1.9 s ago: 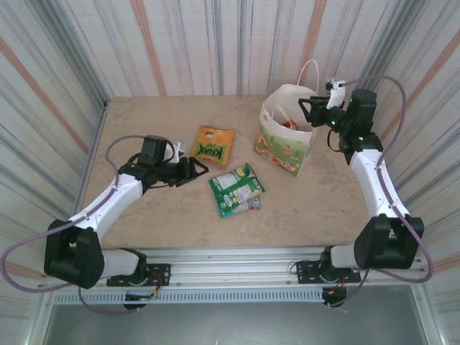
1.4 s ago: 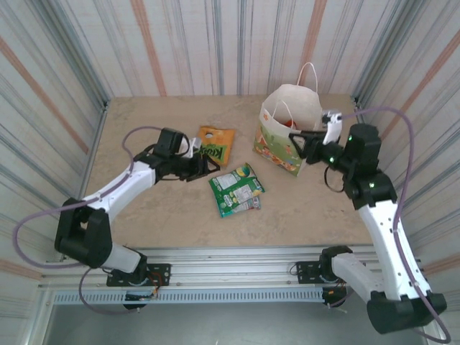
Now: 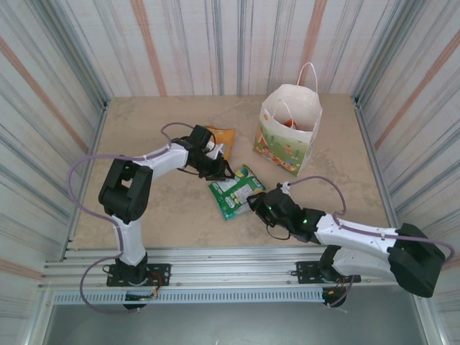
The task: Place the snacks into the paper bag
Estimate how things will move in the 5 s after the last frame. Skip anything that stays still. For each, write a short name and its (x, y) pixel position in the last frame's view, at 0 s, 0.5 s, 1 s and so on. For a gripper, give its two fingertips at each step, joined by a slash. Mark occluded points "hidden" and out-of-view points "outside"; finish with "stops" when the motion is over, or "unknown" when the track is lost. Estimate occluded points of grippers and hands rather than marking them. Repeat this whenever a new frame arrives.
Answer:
green snack bag: (236, 189) (237, 191) (238, 191) (239, 189) (241, 187) (243, 174) (249, 152) (266, 117) (289, 80) (299, 56) (301, 67)
teal snack packet: (240, 202) (241, 202) (242, 202) (243, 200) (247, 198) (254, 185) (265, 162) (285, 128) (306, 91) (316, 69) (316, 77)
robot's left gripper: (225, 179)/(234, 177) (226, 182)/(232, 181) (226, 182)/(232, 180) (224, 182)/(231, 180) (211, 168)/(223, 165) (199, 169)/(213, 166) (196, 162)/(213, 157) (198, 160)/(216, 157) (203, 151)/(222, 149) stops
robot's right gripper: (249, 199)/(256, 207) (243, 192)/(249, 201) (239, 188)/(244, 195) (241, 187)/(243, 189) (244, 188)/(245, 188) (242, 181)/(244, 181) (254, 158)/(255, 157) (272, 124)/(273, 123) (294, 87)/(295, 86) (303, 65)/(304, 65) (307, 61)/(309, 60)

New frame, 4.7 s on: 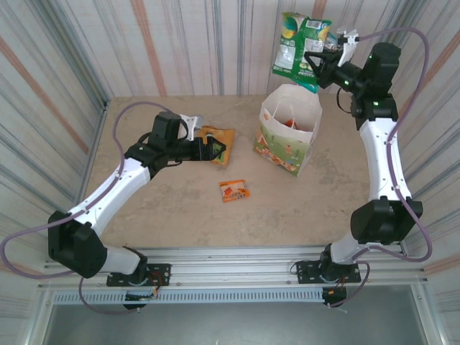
green snack bag: (301, 47) (300, 80) (294, 89) (288, 98) hidden hidden hidden hidden hidden hidden hidden
teal snack packet: (318, 61) (315, 87) (307, 94) (301, 106) (294, 117) (291, 121) stops
small orange snack packet: (234, 190) (234, 190) (234, 190) (234, 190) (234, 190) (234, 190) (234, 190) (235, 190) (239, 184) (249, 164) (259, 157)
robot's left gripper: (206, 149)/(224, 148) (207, 151)/(225, 149) (208, 152)/(227, 151) (209, 152)/(227, 150) (209, 151)/(227, 150) (208, 166)/(224, 163) (219, 187)/(228, 183) (224, 188)/(228, 186) (229, 180)/(231, 180) (240, 159)/(240, 159) (246, 155)/(247, 156)
robot's right gripper: (306, 55)/(308, 54) (304, 82)/(305, 82) (296, 92)/(297, 92) (294, 93)/(295, 92) (297, 87)/(299, 86) (299, 103)/(305, 100) (282, 159)/(288, 157) (280, 162)/(285, 161) (279, 164)/(285, 162) (265, 166)/(272, 163) (262, 165)/(262, 165)

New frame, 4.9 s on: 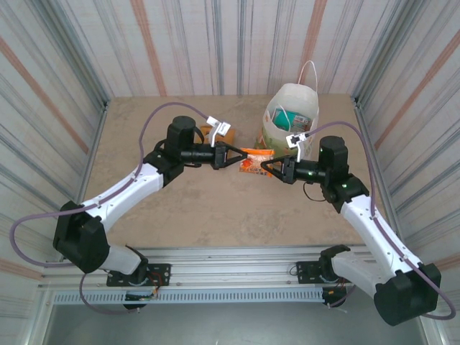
small orange snack packet: (257, 162) (270, 139) (289, 109) (302, 90) (289, 112) (284, 121) (284, 121) (284, 121) (284, 121) (284, 121) hidden
orange Krax snack bag: (213, 146) (213, 146) (213, 146) (213, 146) (213, 146) (214, 146) (216, 146) (217, 146) (221, 129) (230, 117) (240, 114)
robot's left gripper: (245, 155)/(246, 156) (236, 150)/(243, 152) (213, 149)/(224, 148) (201, 151)/(212, 147) (195, 160)/(205, 153) (199, 168)/(207, 162) (203, 162)/(211, 155) (206, 156)/(206, 156) (205, 136)/(205, 136) (216, 131)/(217, 131) (221, 130)/(221, 130)
robot's right gripper: (262, 165)/(263, 165) (275, 144)/(275, 144) (316, 82)/(317, 82) (301, 94)/(306, 94) (297, 99)/(305, 97) (284, 126)/(292, 125) (288, 130)/(296, 129) (292, 135)/(300, 133) (287, 139)/(296, 137) (249, 144)/(258, 142) (245, 130)/(249, 130)

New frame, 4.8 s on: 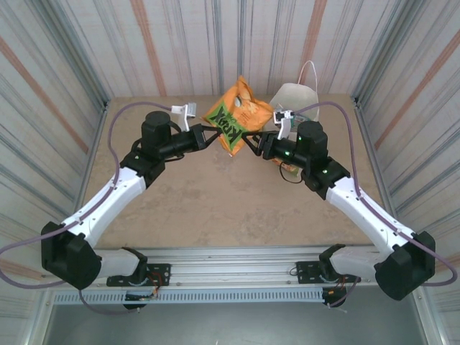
orange Krax snack bag: (238, 116) (244, 111) (284, 96) (304, 94) (295, 112) (292, 114) (289, 117) (286, 124) stops
robot's left gripper: (220, 131)/(220, 131) (218, 133)/(224, 131) (214, 136)/(223, 134) (212, 136)/(221, 134) (210, 137)/(219, 134) (208, 138)/(217, 135) (214, 135)/(223, 132) (222, 132)/(231, 130) (231, 130)/(240, 128) (233, 129)/(241, 127) (254, 122)/(262, 121)
robot's right gripper: (243, 136)/(252, 135) (252, 126)/(252, 126) (318, 85)/(318, 85) (308, 108)/(308, 108) (300, 117)/(300, 117) (288, 119)/(289, 119) (305, 106)/(317, 111) (289, 105)/(299, 108) (279, 119)/(287, 121) (285, 119)/(290, 120) (284, 110)/(295, 113)

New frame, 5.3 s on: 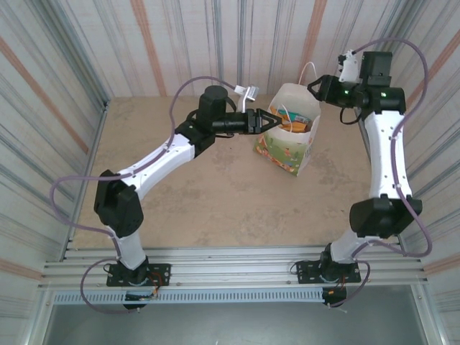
teal snack packet: (294, 120) (294, 120) (293, 119) (287, 127) (277, 136) (267, 143) (261, 145) (256, 147) stops
small orange snack packet: hidden hidden hidden (280, 127) (271, 136) (259, 142) (253, 145) (247, 147) (244, 149) stops
orange Krax snack bag: (287, 124) (287, 124) (283, 124) (270, 129) (256, 135) (244, 141) (237, 143) (231, 145) (226, 147) stops
printed paper bag: (288, 131) (288, 131) (287, 131) (282, 139) (267, 147) (256, 154) (250, 156) (244, 158) (241, 159) stops
robot's left gripper: (273, 122)/(280, 121) (290, 112)/(296, 110) (286, 115)/(286, 115) (255, 125)/(255, 125) (226, 126)/(226, 126) (218, 129)/(218, 129) (212, 128)/(212, 128) (201, 130)/(205, 128) (160, 141)/(183, 139) (139, 170)/(165, 170) (137, 169)/(161, 168)
robot's right gripper: (308, 88)/(320, 92) (313, 104)/(325, 109) (321, 103)/(334, 108) (293, 97)/(308, 100) (296, 89)/(312, 91) (291, 106)/(307, 109) (287, 109)/(287, 109) (273, 112)/(281, 114) (312, 132)/(336, 140) (310, 162)/(333, 167) (304, 159)/(326, 161)

